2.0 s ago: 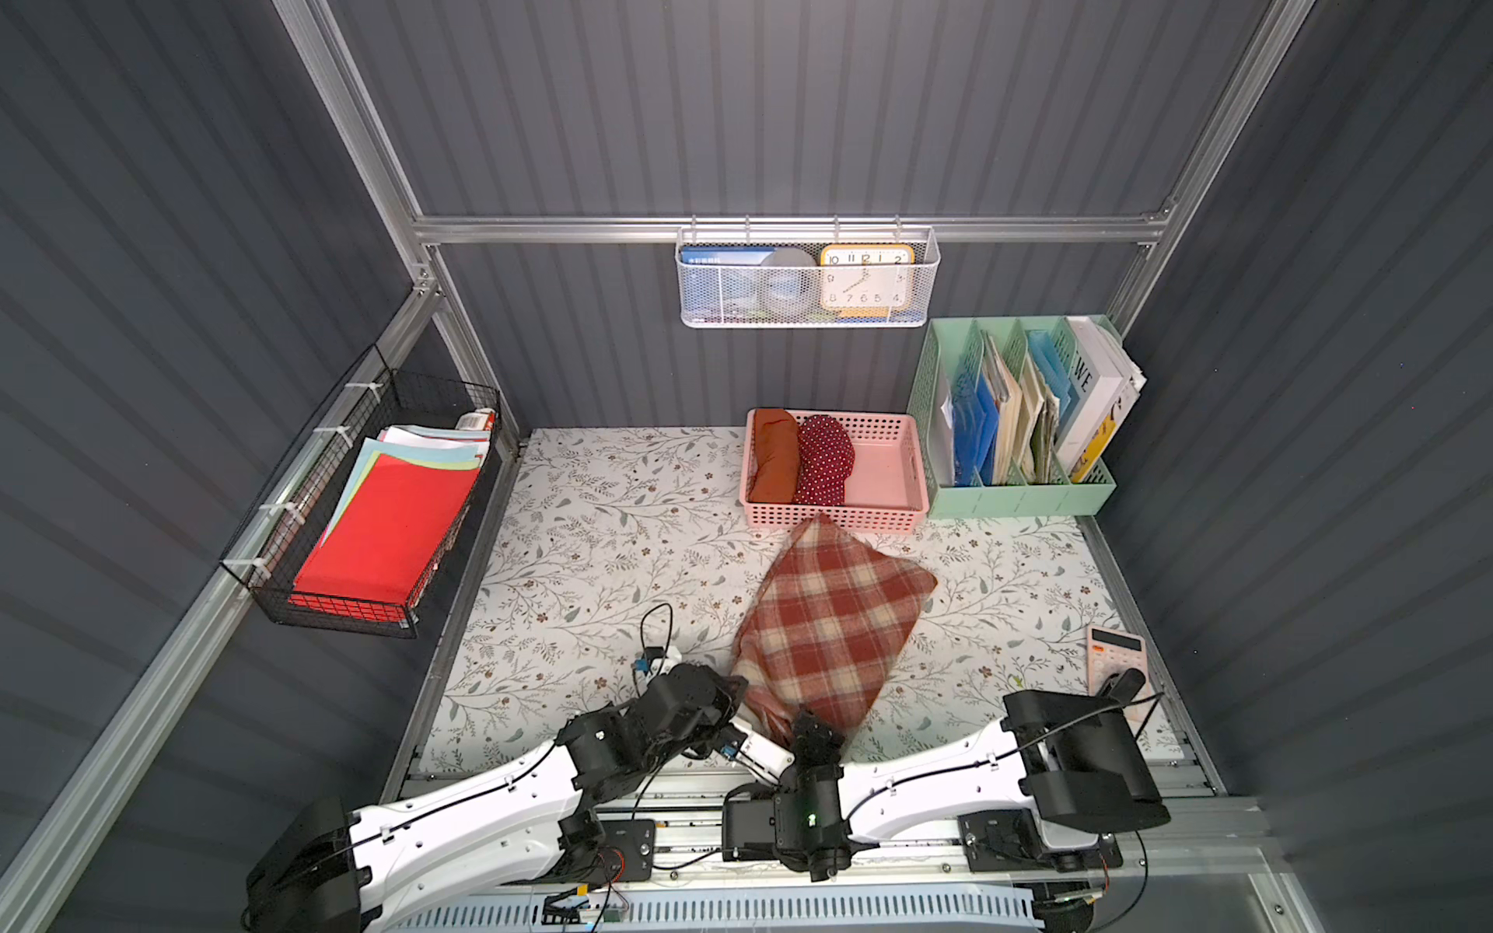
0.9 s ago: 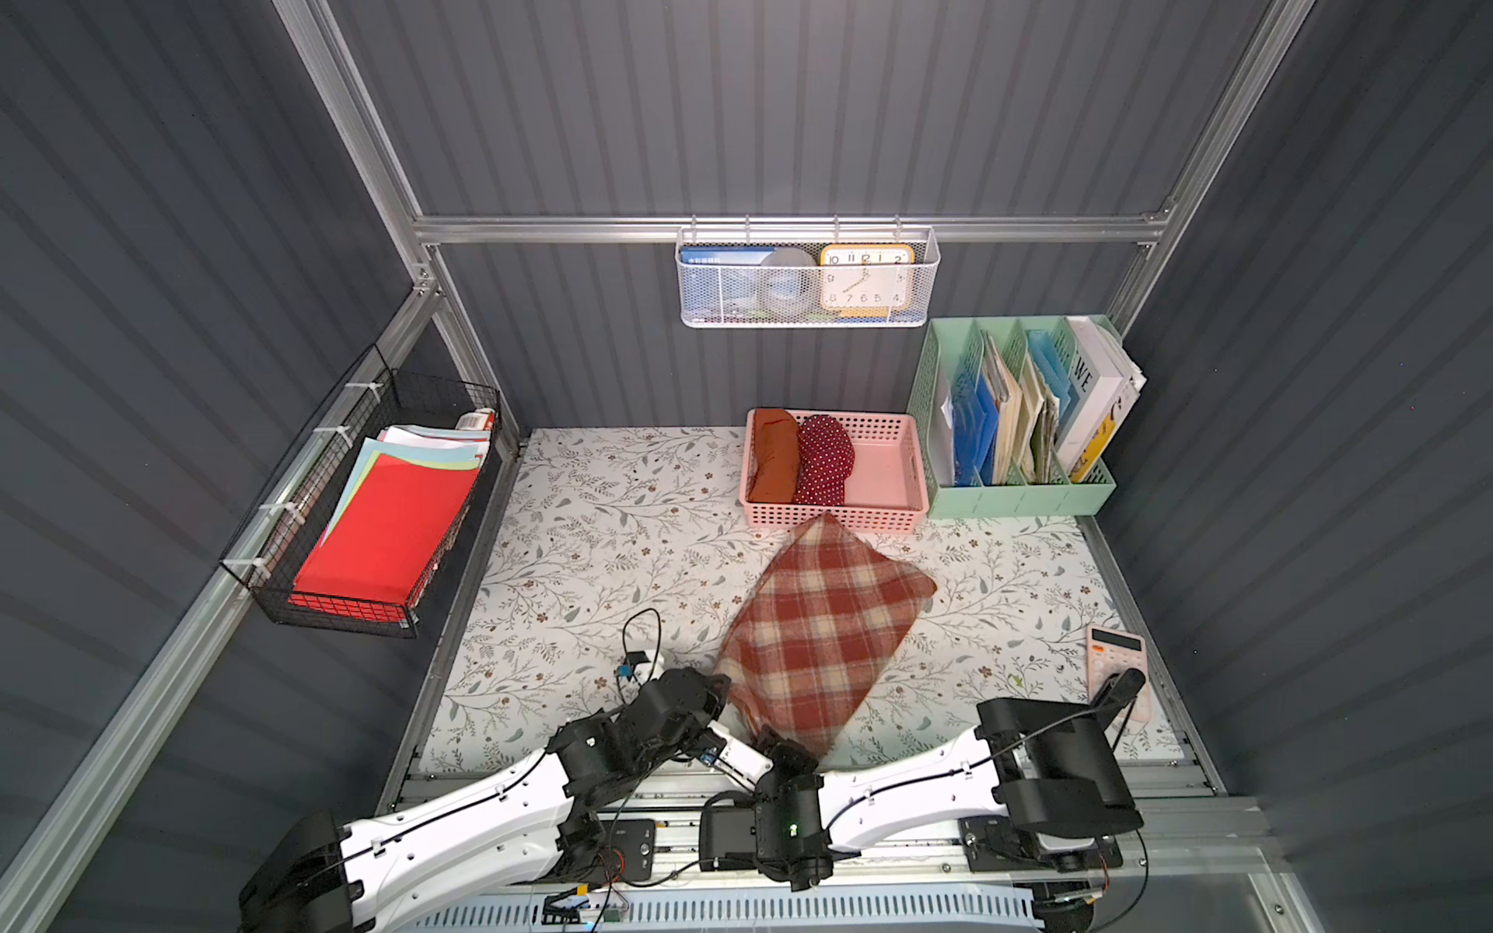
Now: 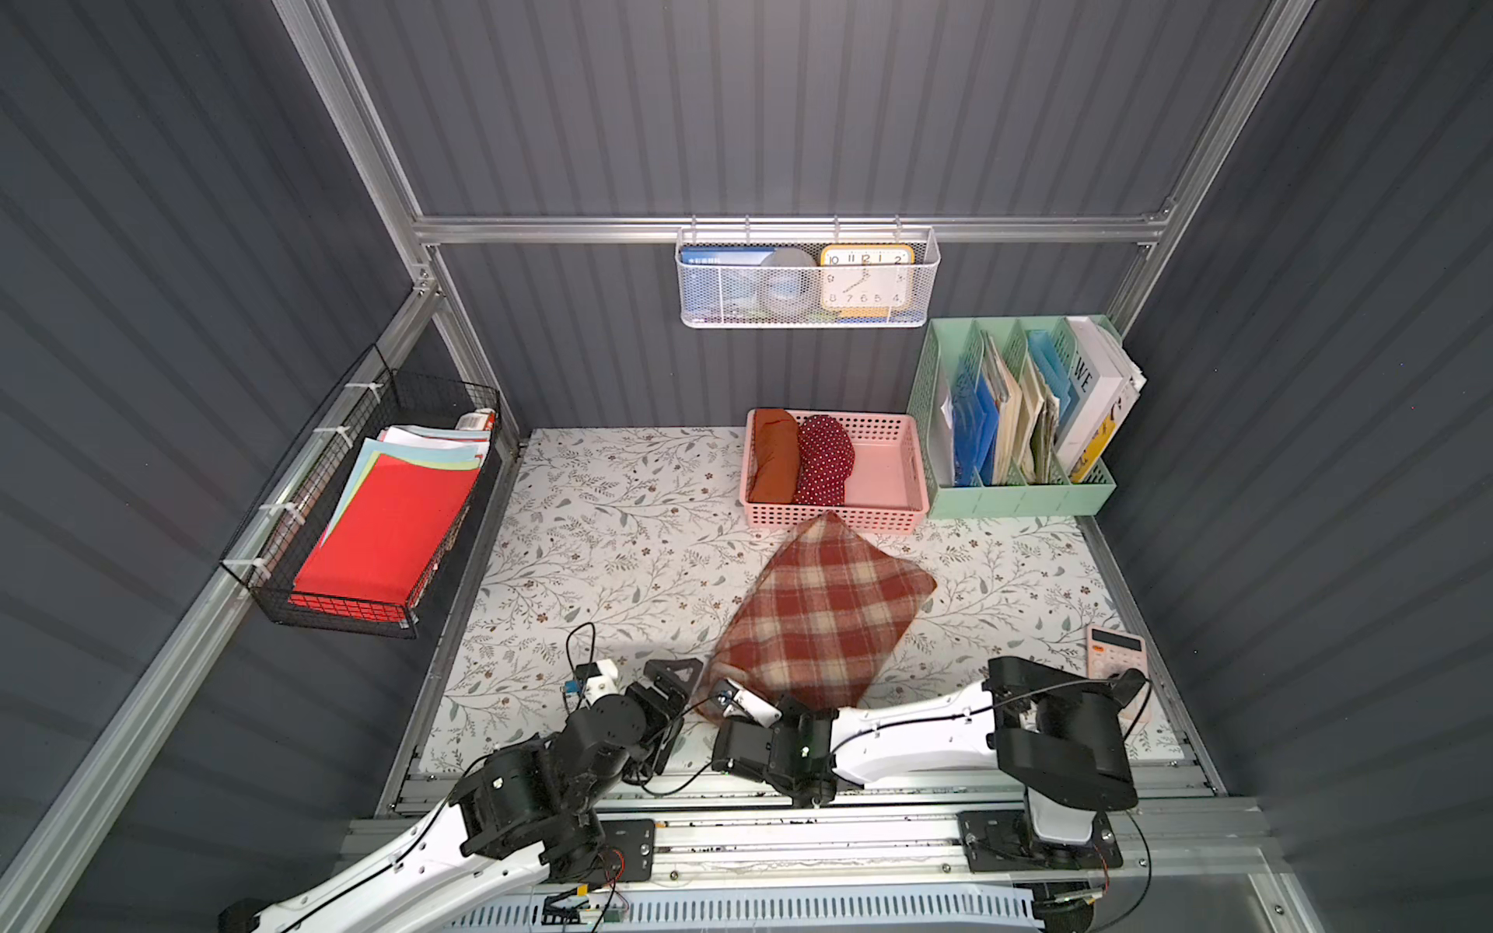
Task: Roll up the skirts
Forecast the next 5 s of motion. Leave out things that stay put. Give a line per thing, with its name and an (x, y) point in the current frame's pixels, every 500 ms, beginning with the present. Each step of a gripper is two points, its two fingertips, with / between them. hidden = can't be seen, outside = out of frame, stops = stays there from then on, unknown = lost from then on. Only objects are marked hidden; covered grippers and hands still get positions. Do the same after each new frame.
red plaid skirt: (814, 639) (810, 641) (810, 641) (810, 639) (810, 639) (810, 639) (818, 635) (823, 627) (828, 614) stops
robot's left gripper: (683, 713)/(700, 661) (672, 686)/(712, 648) (689, 651)/(715, 627) (716, 691)/(746, 678) (692, 709)/(725, 698) (706, 700)/(728, 690) (743, 708)/(745, 708) (777, 683)/(777, 683) (783, 668)/(783, 668) stops
robot's right gripper: (767, 716)/(770, 711) (772, 751)/(789, 723) (875, 649)/(875, 649) (872, 631)/(872, 631) (872, 631)/(872, 631) (872, 631)/(872, 631) (872, 631)/(872, 631) (828, 666)/(863, 639) (799, 743)/(834, 692) (778, 746)/(811, 694) (790, 721)/(808, 693)

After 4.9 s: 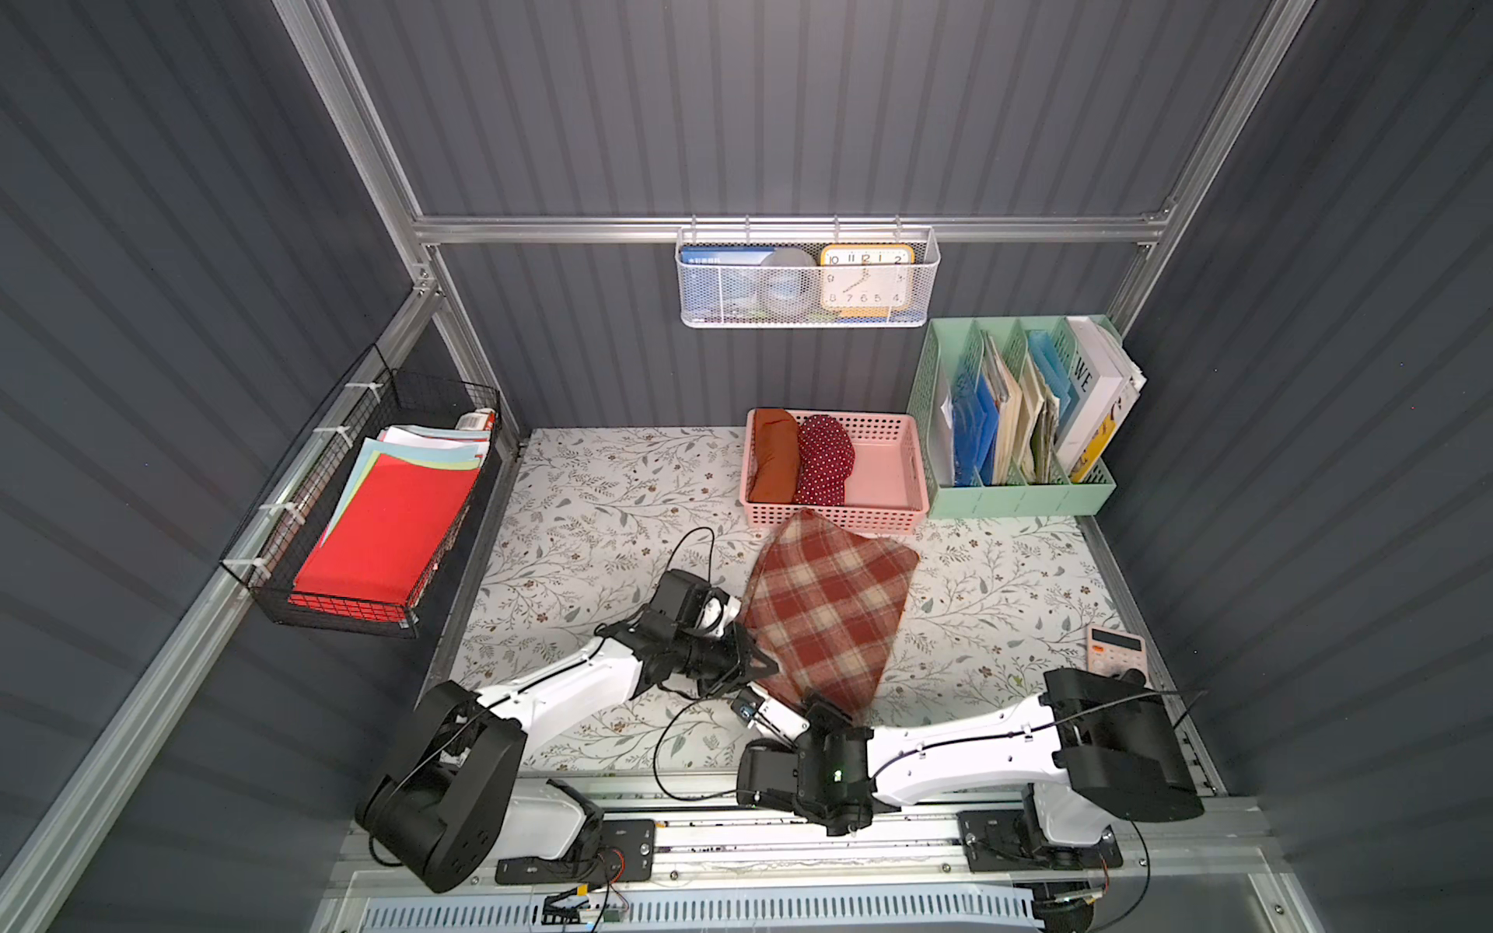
robot's left gripper: (775, 671)/(775, 671) (769, 676)/(769, 676) (715, 673)/(750, 642) (686, 647)/(719, 614) (695, 645)/(725, 618) (706, 684)/(727, 670) (697, 714)/(722, 697) (715, 702)/(745, 684) (728, 685)/(747, 676) (737, 677)/(738, 676) (730, 670)/(731, 669)
robot's right gripper: (785, 724)/(807, 690) (797, 710)/(800, 704) (788, 735)/(790, 728) (781, 754)/(783, 747) (778, 741)/(781, 737) (781, 721)/(784, 720) (780, 719)/(783, 718) (780, 718)/(783, 717) (781, 712)/(784, 711) (788, 703)/(798, 699) (818, 685)/(833, 669)

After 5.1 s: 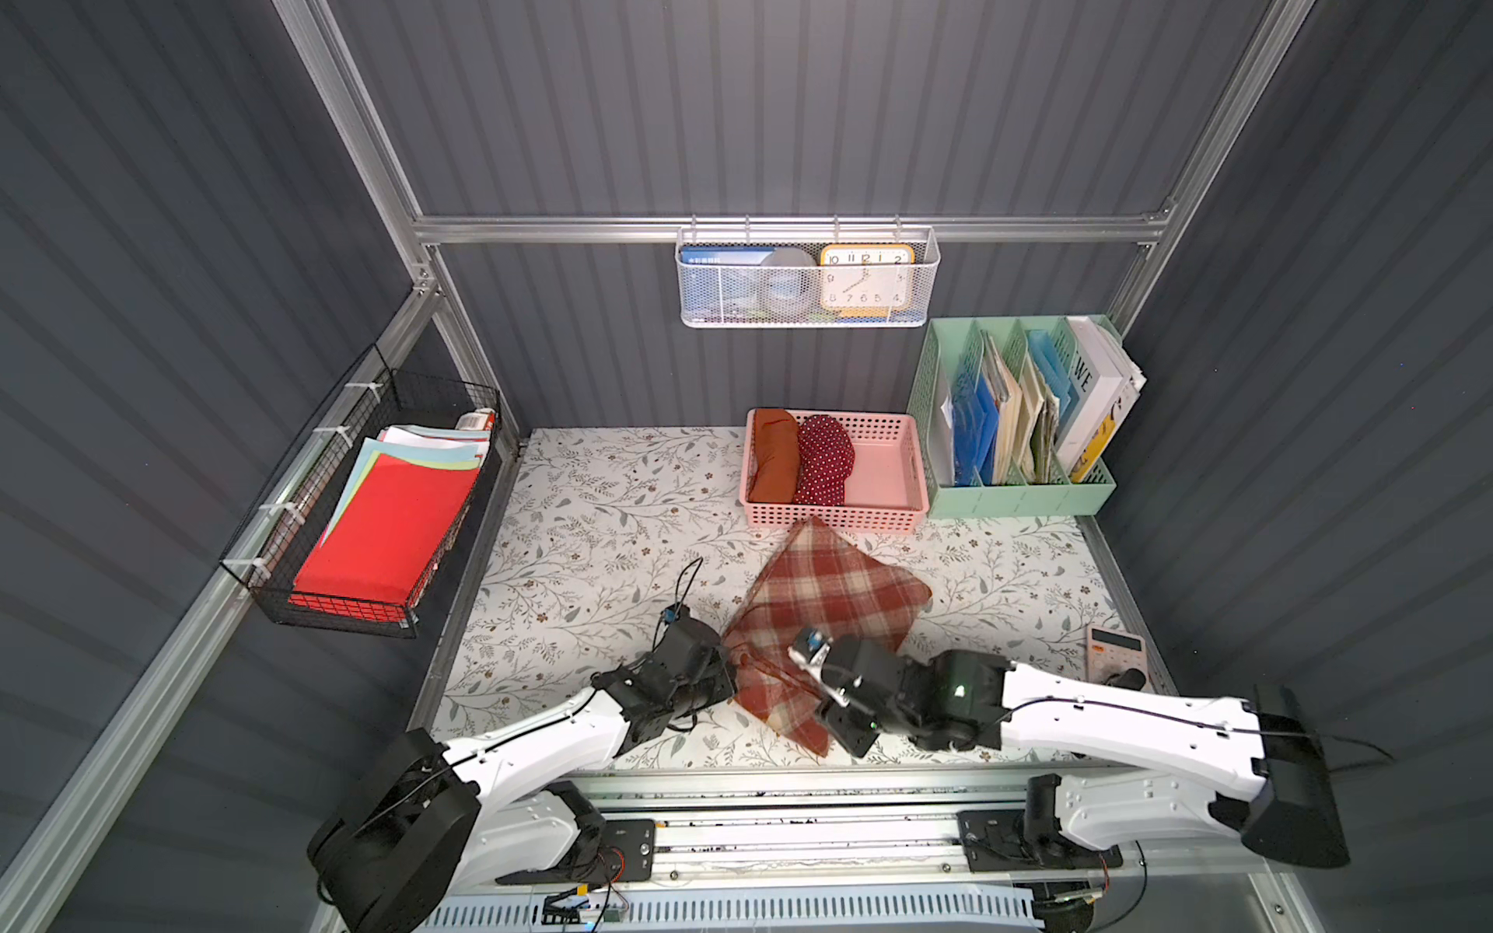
red plaid skirt: (821, 630) (832, 625) (833, 627) (833, 627) (833, 627) (829, 642) (828, 654) (828, 655) (829, 655) (831, 655) (842, 658)
robot's left gripper: (731, 671)/(732, 671) (762, 668)/(763, 668) (763, 677)/(764, 677) (761, 682)/(762, 682) (756, 684)/(760, 682) (684, 638)/(722, 607) (689, 639)/(727, 615) (693, 658)/(725, 639) (734, 681)/(770, 666) (743, 665)/(779, 650) (766, 650)/(781, 644)
robot's right gripper: (816, 715)/(834, 689) (794, 756)/(812, 704) (794, 763)/(812, 706) (795, 727)/(812, 682) (806, 705)/(809, 696) (801, 716)/(804, 708) (772, 721)/(776, 718) (785, 709)/(788, 709) stops

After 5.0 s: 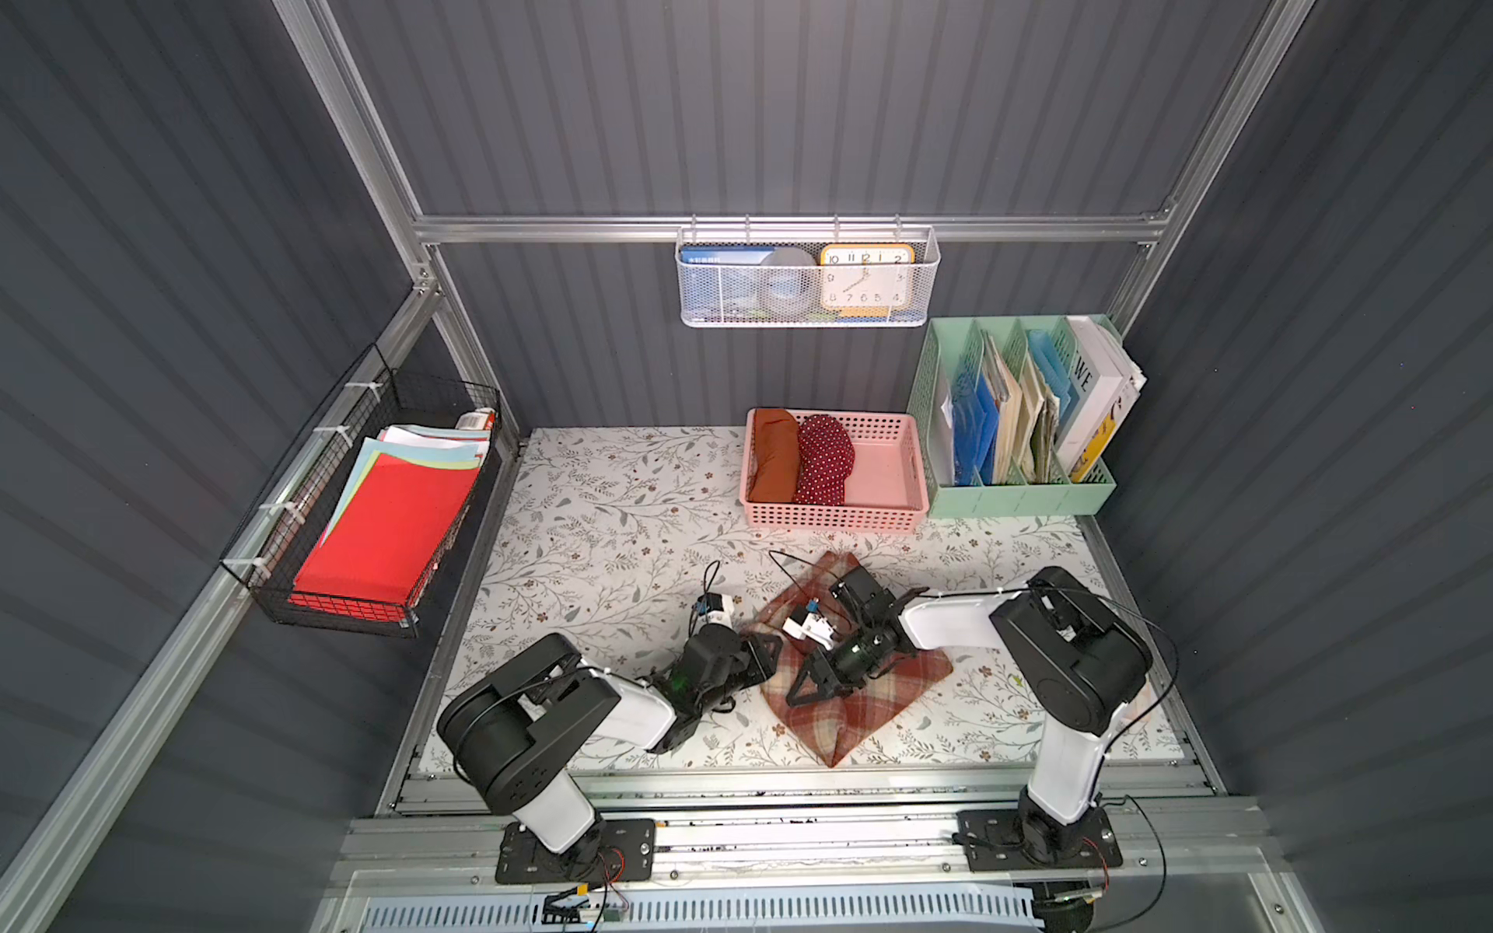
red plaid skirt: (842, 658) (833, 653) (838, 658) (844, 662) (849, 667) (852, 667) (855, 666) (858, 662) (856, 667) (842, 681) (788, 704)
robot's left gripper: (766, 650)/(781, 644) (758, 647)/(759, 646) (758, 672)/(761, 671) (773, 678)/(775, 678) (780, 677)/(782, 677) (784, 675)/(786, 675) (787, 668)/(789, 668) (789, 654)/(791, 654) (703, 628)/(755, 604) (688, 636)/(741, 613) (682, 660)/(731, 635)
robot's right gripper: (792, 704)/(797, 703) (802, 706)/(819, 700) (846, 697)/(872, 682) (815, 775)/(846, 723) (800, 772)/(821, 717) (810, 735)/(828, 692) (814, 724)/(830, 696) (821, 705)/(827, 696) (831, 721)/(841, 712) (806, 728)/(817, 722) (758, 750)/(763, 749)

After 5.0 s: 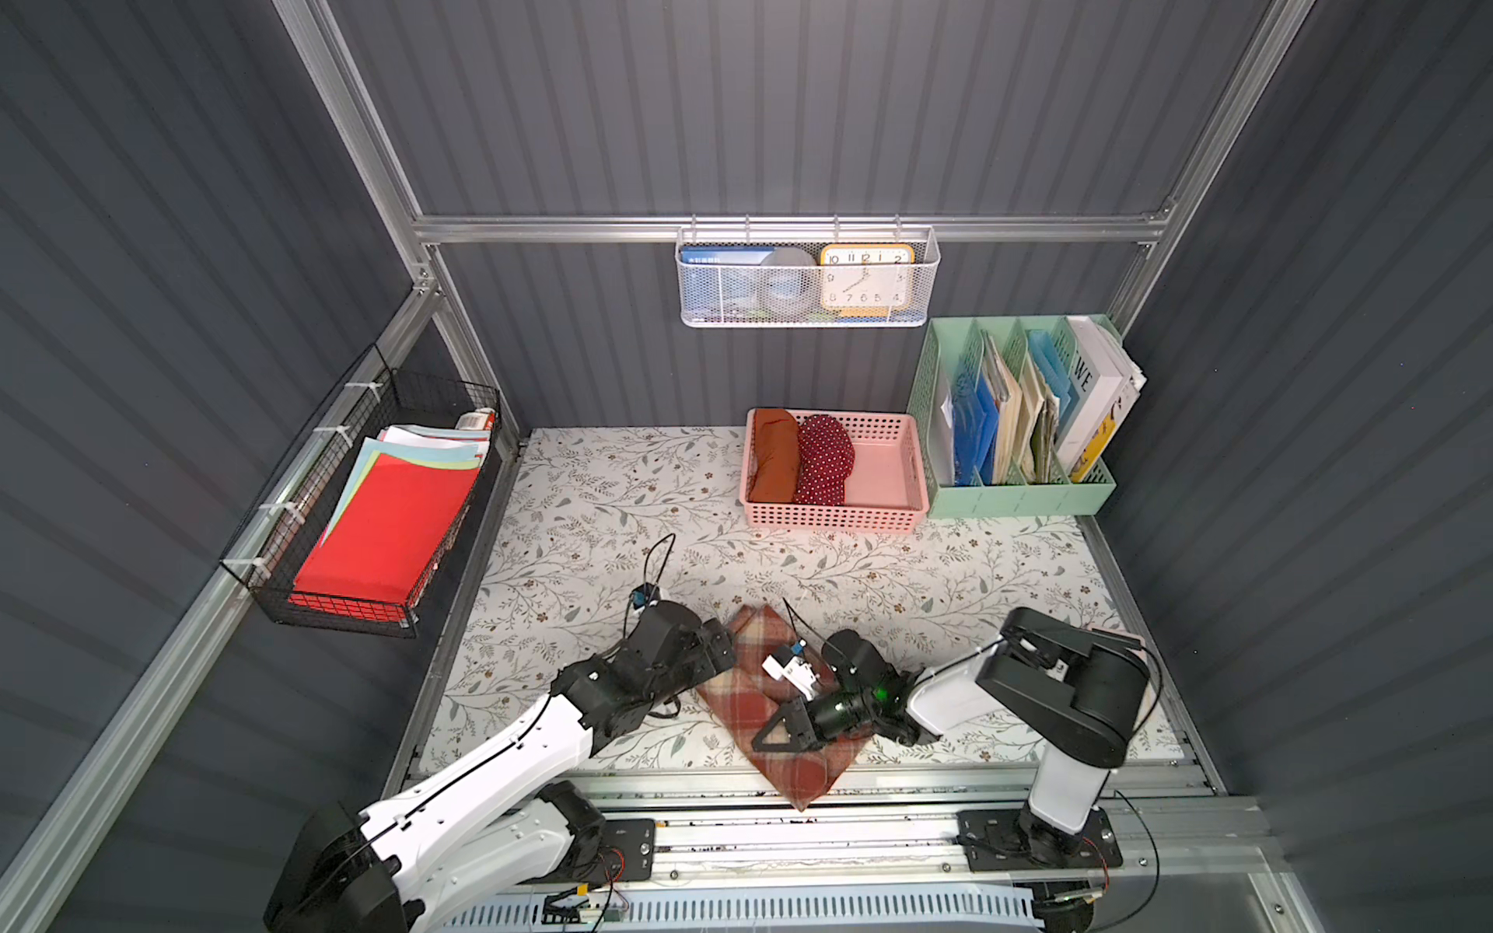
red plaid skirt: (788, 704) (793, 702) (795, 700) (800, 693) (780, 692) (761, 690) (775, 692) (787, 692) (791, 687) (795, 684) (799, 677)
robot's left gripper: (682, 660)/(731, 635) (683, 693)/(726, 667) (716, 692)/(757, 667) (745, 667)/(746, 667) (707, 672)/(711, 670) (690, 683)/(694, 681) (712, 678)/(716, 676) (720, 677)/(724, 675) (725, 673)/(730, 671) (728, 664)/(732, 661) (684, 671)/(722, 643)
robot's right gripper: (758, 750)/(763, 749) (764, 742)/(768, 742) (769, 740)/(773, 741) (772, 732)/(776, 733) (784, 705)/(805, 701) (826, 720)/(849, 697) (790, 799)/(811, 736) (759, 774)/(773, 719) (761, 736)/(776, 693) (770, 717)/(777, 703) (799, 706)/(805, 697)

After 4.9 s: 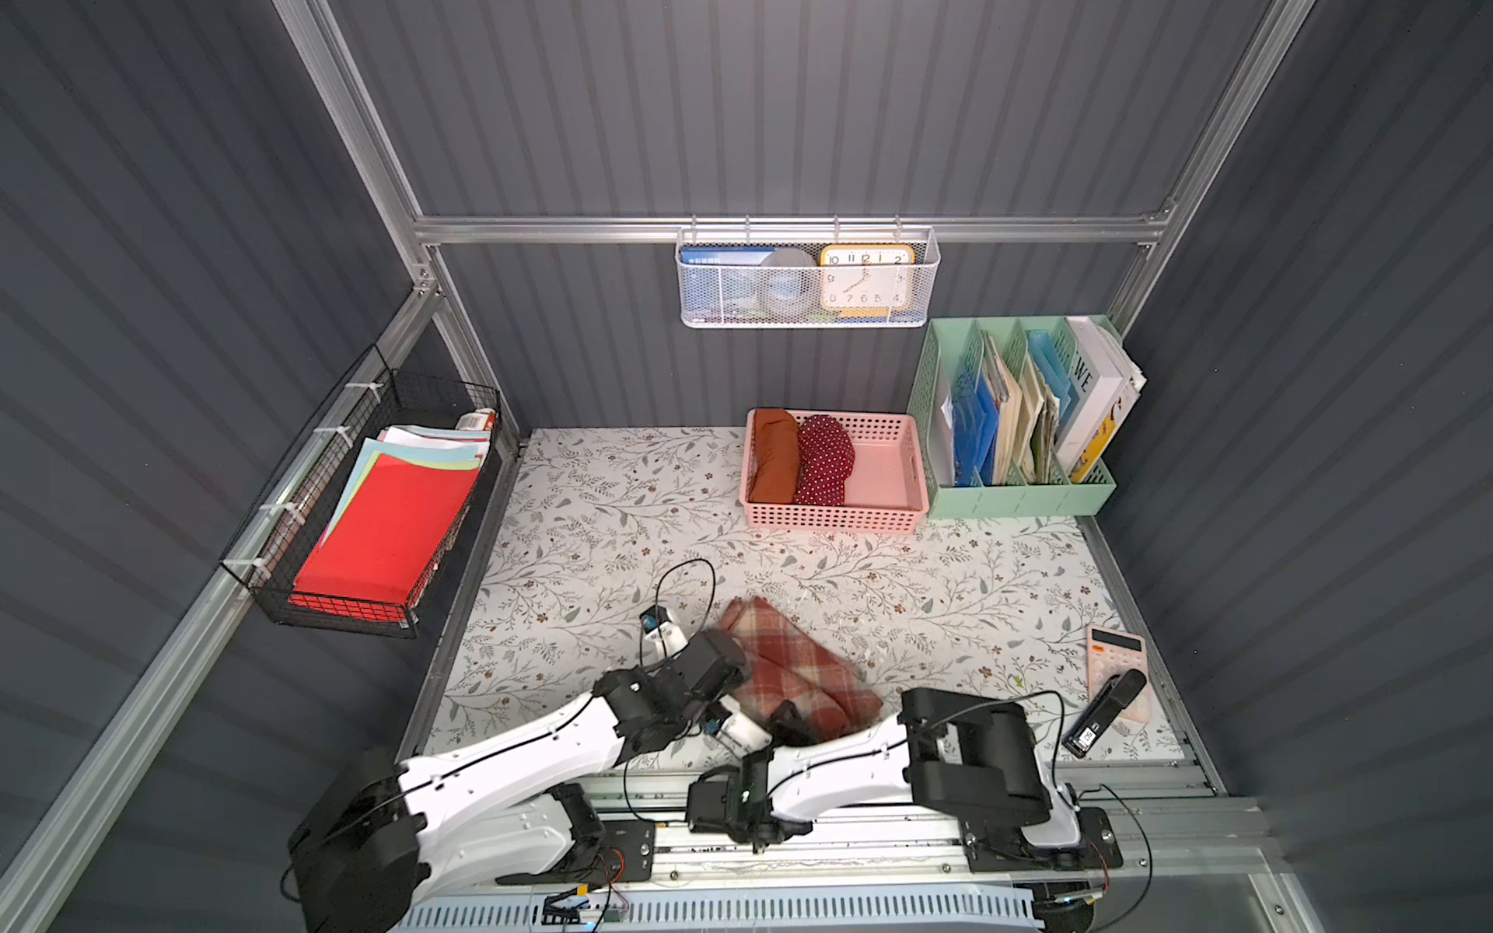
red plaid skirt: (798, 679) (802, 669) (800, 679) (802, 673) (804, 668) (810, 665) (815, 663) (810, 649) (804, 624) (803, 586) (804, 575)
robot's left gripper: (700, 671)/(731, 649) (655, 669)/(696, 637) (664, 673)/(704, 643) (692, 677)/(730, 649) (739, 673)/(779, 643) (776, 666)/(810, 640) (805, 652)/(813, 646) (799, 643)/(804, 641) (811, 602)/(817, 601) (806, 559)/(811, 559) (805, 554)/(810, 556)
robot's right gripper: (783, 714)/(788, 705) (797, 707)/(806, 699) (798, 699)/(804, 697) (805, 687)/(808, 690) (810, 687)/(812, 691) (815, 684)/(817, 689) (817, 680)/(819, 684) (834, 674)/(848, 687) (918, 639)/(957, 653) (926, 534)/(958, 547) (916, 502)/(926, 506)

